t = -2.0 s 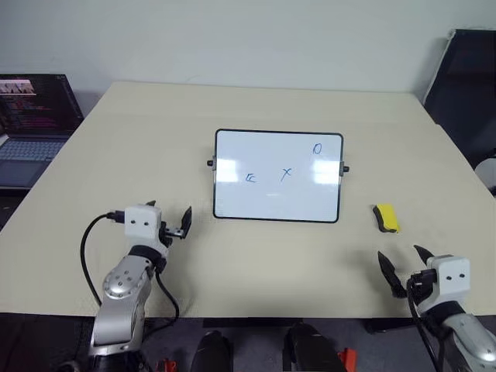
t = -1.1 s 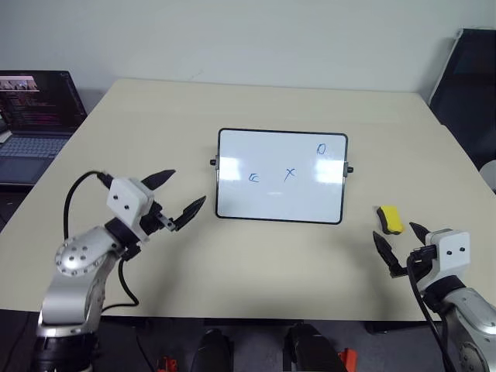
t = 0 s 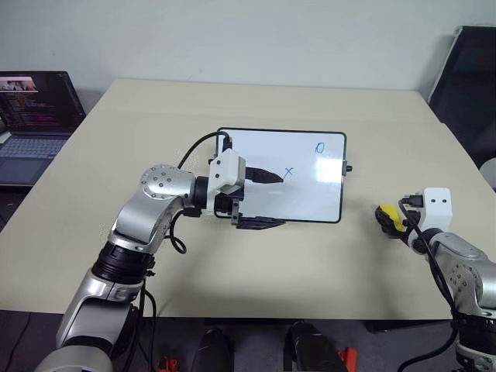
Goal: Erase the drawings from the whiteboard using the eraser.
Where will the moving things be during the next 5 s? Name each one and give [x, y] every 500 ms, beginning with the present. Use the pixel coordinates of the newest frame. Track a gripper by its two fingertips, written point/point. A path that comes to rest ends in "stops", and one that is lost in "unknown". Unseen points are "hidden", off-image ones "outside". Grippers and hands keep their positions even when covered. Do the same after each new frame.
yellow and black eraser: [388, 219] [390, 218] [382, 208] [348, 170] [331, 152] [328, 149] [327, 153] [328, 155] [323, 178] [316, 202] [309, 211]
left gripper: [284, 181]/[286, 222] [278, 182]/[282, 222] [266, 175]/[277, 211] [263, 162]/[279, 196] [258, 154]/[275, 186] [255, 157]/[272, 187] [255, 159]/[273, 190] [256, 162]/[273, 192] [241, 169]/[259, 198] [217, 181]/[237, 207] [201, 188]/[222, 212]
right gripper: [375, 212]/[403, 208] [381, 212]/[400, 209] [372, 203]/[392, 201] [335, 165]/[355, 163] [323, 154]/[338, 146] [320, 153]/[335, 143] [320, 157]/[334, 147] [320, 160]/[335, 150] [313, 181]/[329, 171] [304, 202]/[320, 195] [294, 209]/[311, 201]

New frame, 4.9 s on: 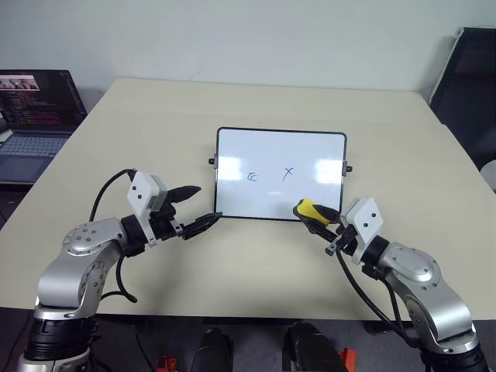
yellow and black eraser: [311, 214] [302, 197] [299, 169] [305, 164] [296, 173] [290, 187] [297, 198] [292, 204] [282, 198] [258, 164] [263, 166]
left gripper: [201, 188]/[222, 212] [200, 184]/[222, 210] [201, 187]/[223, 212] [203, 188]/[224, 215] [206, 190]/[226, 216] [206, 191]/[227, 217] [194, 184]/[218, 208] [186, 180]/[211, 201] [181, 182]/[209, 202] [177, 172]/[207, 194] [183, 178]/[211, 200]
right gripper: [296, 212]/[313, 205] [286, 195]/[303, 188] [291, 172]/[303, 162] [298, 168]/[310, 158] [289, 178]/[300, 167] [285, 192]/[294, 180] [285, 200]/[299, 190] [277, 205]/[294, 196] [268, 199]/[284, 190] [252, 169]/[261, 157] [257, 172]/[265, 159]

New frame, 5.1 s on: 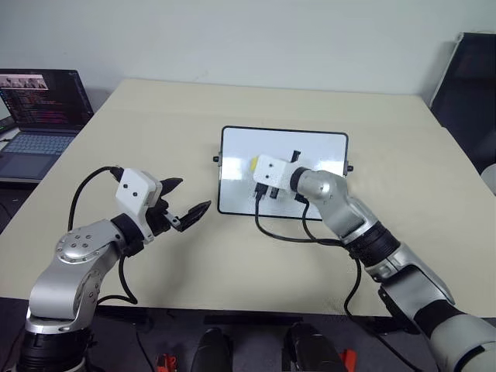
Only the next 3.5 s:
yellow and black eraser: [263, 167] [260, 173] [290, 184] [372, 217] [381, 221] [386, 221] [386, 222] [391, 224]
left gripper: [184, 180]/[212, 201] [184, 186]/[212, 207] [188, 186]/[213, 208] [250, 177]/[263, 215] [301, 193]/[298, 234] [303, 198]/[300, 238] [287, 186]/[292, 223] [170, 192]/[205, 203]
right gripper: [258, 173]/[266, 160] [254, 179]/[262, 166] [275, 184]/[291, 175] [360, 214]/[378, 211] [373, 217]/[390, 214] [373, 219]/[398, 212] [386, 206]/[425, 205] [362, 232]/[400, 229]

